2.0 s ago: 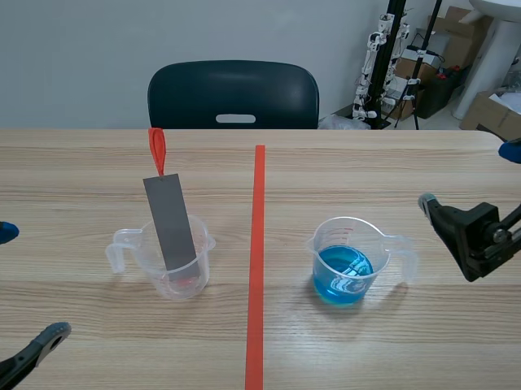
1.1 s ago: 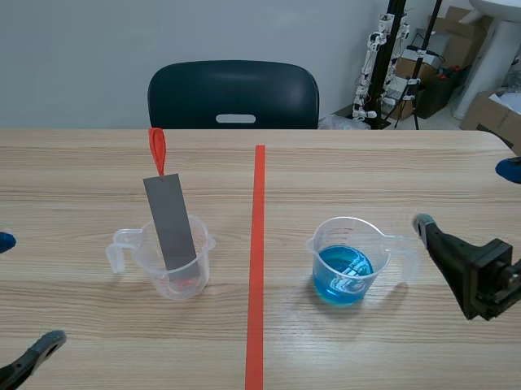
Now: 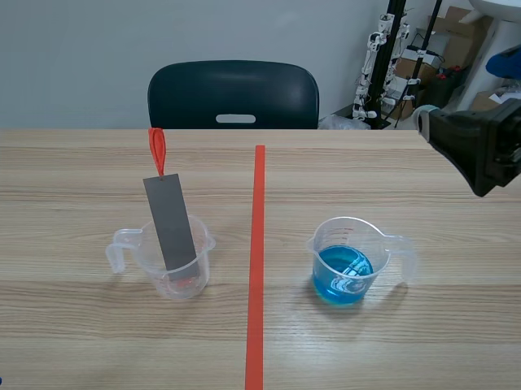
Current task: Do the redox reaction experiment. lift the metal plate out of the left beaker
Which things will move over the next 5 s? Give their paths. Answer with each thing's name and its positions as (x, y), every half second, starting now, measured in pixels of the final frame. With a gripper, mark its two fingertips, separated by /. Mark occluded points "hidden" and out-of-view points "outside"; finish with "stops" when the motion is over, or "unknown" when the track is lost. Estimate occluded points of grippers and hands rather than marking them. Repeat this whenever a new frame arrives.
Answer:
right gripper: (488, 66)/(417, 116) (457, 63)/(401, 125) (487, 44)/(420, 103) (422, 85)/(369, 134) (378, 96)/(329, 143) (334, 108)/(289, 152) (299, 119)/(254, 161) (270, 132)/(224, 169) (244, 141)/(196, 176) (223, 147)/(173, 183) (204, 156)/(153, 191)

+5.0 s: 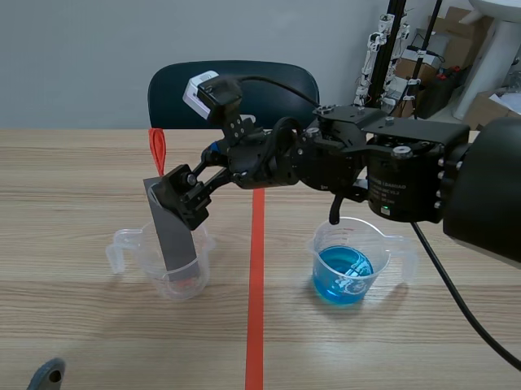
gray metal plate with red loop: (172, 226) (172, 226) (172, 226) (172, 226) (172, 226) (172, 226) (170, 227) (166, 229) (161, 232) (163, 228) (164, 233)
right gripper: (203, 157)/(151, 192) (194, 165)/(151, 196) (185, 172)/(153, 197) (179, 161)/(147, 186) (172, 166)/(150, 184) (165, 175)/(154, 183) (160, 180)/(155, 185) (157, 180)/(153, 185) (151, 182)/(146, 189) (154, 188)/(150, 196) (157, 192)/(154, 200)

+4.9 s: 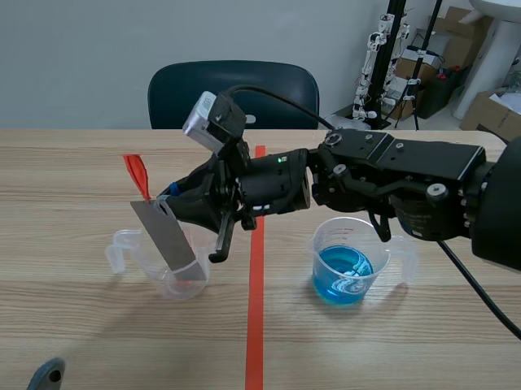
gray metal plate with red loop: (167, 237) (156, 220) (150, 207) (144, 194) (125, 142) (128, 125) (126, 121) (124, 118) (124, 118) (126, 120) (127, 122)
right gripper: (160, 196)/(155, 204) (151, 182)/(148, 190) (145, 166)/(142, 175) (138, 149)/(137, 160) (119, 81)/(113, 92) (123, 57)/(116, 67) (122, 51)/(115, 62) (121, 45)/(114, 56) (121, 44)/(115, 55) (122, 47)/(116, 58) (123, 49)/(116, 60)

